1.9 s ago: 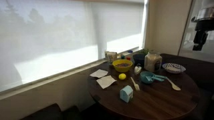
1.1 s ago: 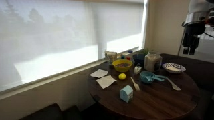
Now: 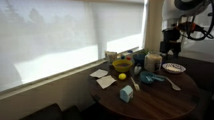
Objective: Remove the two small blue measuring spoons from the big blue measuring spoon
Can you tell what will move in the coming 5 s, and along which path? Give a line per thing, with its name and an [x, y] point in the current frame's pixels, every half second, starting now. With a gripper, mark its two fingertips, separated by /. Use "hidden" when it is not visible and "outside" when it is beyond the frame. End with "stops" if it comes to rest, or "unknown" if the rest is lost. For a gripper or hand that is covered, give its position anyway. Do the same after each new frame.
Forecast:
gripper: [175, 60]/[166, 60] [173, 65]/[164, 66] [169, 70]/[160, 71] [162, 72]/[151, 73] [157, 75]/[147, 76] [153, 77]/[146, 77] [153, 78]/[146, 78] [153, 78]/[146, 79] [152, 79]/[145, 79] [149, 79]/[148, 79] [151, 79]/[146, 79]

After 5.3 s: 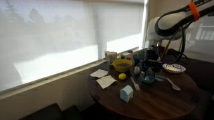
medium blue measuring spoon: [150, 77] [151, 77] [152, 78] [151, 77] [150, 77] [150, 77] [150, 77] [150, 77] [148, 77] [145, 77] [145, 77]
big blue measuring spoon: [150, 78] [150, 78] [151, 78] [150, 78] [149, 78] [149, 78] [149, 78] [149, 78] [147, 78] [144, 78] [144, 78]
gripper: [153, 78]/[145, 78] [156, 78]/[145, 78] [157, 79]/[146, 79] [156, 78]/[145, 78] [157, 78]/[146, 78] [159, 79]/[147, 79] [158, 80]/[147, 81] [156, 81]/[146, 81] [155, 81]/[146, 81] [152, 82]/[149, 82] [152, 82]/[149, 82]

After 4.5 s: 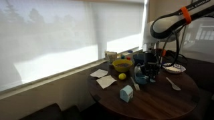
small blue measuring spoon: [146, 78] [146, 77] [146, 72] [150, 72] [155, 73] [161, 73] [166, 78] [166, 81] [168, 84] stops
gripper: [152, 82]/[149, 82] [152, 82]/[149, 82] [152, 76]/[149, 76] [154, 70]/[151, 70] [160, 69]/[157, 69] [168, 75]/[164, 75] [173, 82]/[169, 81] [172, 83]/[167, 82] [177, 78]/[164, 76] [182, 72]/[168, 70] [182, 72]/[168, 70]

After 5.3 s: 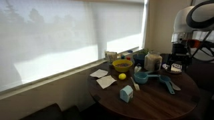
medium blue measuring spoon: [144, 77] [144, 77] [144, 77] [144, 77] [144, 77] [144, 77] [145, 76] [145, 75] [146, 74] [146, 73] [147, 72]
gripper: [183, 72]/[169, 71] [175, 66]/[165, 70] [163, 66]/[159, 70] [160, 69]/[158, 74] [156, 71]/[154, 76] [154, 74]/[153, 78] [154, 77]/[153, 78] [153, 75]/[152, 77] [153, 69]/[153, 71] [156, 70]/[156, 72] [157, 71]/[156, 73]

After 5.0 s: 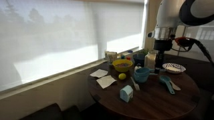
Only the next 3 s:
medium blue measuring spoon: [147, 72] [150, 80] [155, 86] [158, 89] stops
gripper: [157, 71]/[156, 73] [161, 79]/[160, 81] [164, 87]/[163, 88] [165, 87]/[162, 90] [167, 83]/[160, 87] [169, 70]/[162, 74] [171, 60]/[168, 64]

